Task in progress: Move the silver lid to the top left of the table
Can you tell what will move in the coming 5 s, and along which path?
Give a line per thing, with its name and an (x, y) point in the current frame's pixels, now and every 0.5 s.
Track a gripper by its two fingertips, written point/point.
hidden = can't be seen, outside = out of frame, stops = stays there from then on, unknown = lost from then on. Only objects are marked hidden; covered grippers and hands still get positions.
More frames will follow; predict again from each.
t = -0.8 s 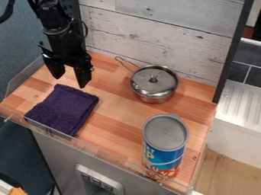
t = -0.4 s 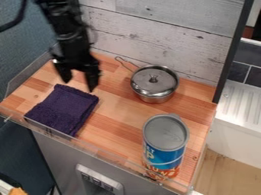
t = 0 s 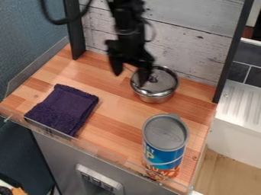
silver lid: (154, 81) (154, 81) (152, 76) (147, 64) (97, 52) (73, 67) (68, 72) stops
black robot gripper: (117, 75)/(141, 86) (133, 78)/(153, 86) (142, 76)/(158, 80) (141, 66)/(151, 68) (94, 56)/(102, 57) (69, 69)/(76, 70) (62, 71)/(71, 72) (56, 72)/(75, 74) (53, 59)/(75, 65) (52, 53)/(74, 60) (52, 53)/(74, 60)

